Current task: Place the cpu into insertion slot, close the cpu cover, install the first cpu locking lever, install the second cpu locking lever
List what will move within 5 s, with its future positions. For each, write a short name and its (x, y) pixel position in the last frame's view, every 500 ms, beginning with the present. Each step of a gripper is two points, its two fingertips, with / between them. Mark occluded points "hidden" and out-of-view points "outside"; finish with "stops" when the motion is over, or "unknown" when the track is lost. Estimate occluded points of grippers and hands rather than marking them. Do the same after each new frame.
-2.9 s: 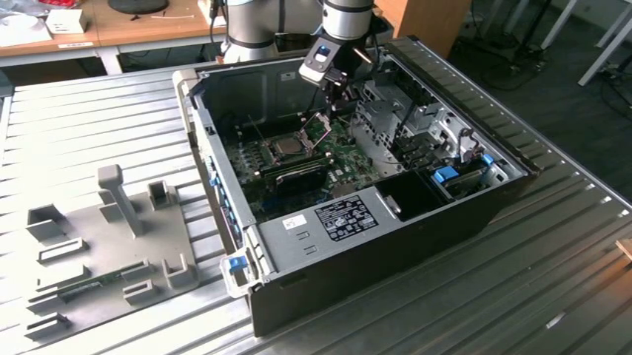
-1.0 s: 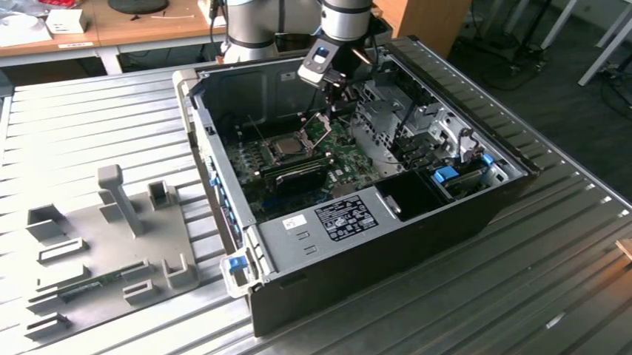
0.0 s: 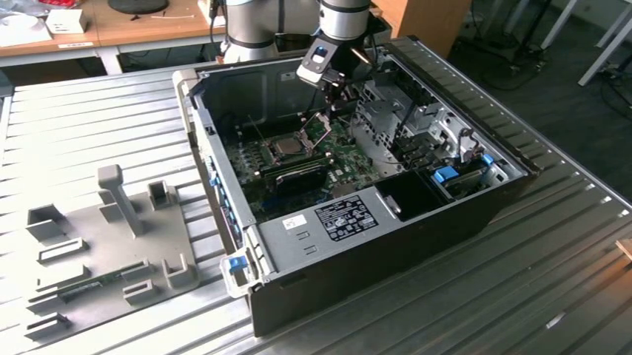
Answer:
gripper: (333, 116)/(333, 116) (333, 116)/(333, 116) (334, 116)/(334, 116) (333, 118)/(333, 118) (333, 118)/(333, 118) (333, 118)/(333, 118) (330, 120)/(330, 119) (324, 122)/(324, 122) (321, 123)/(321, 122) stops

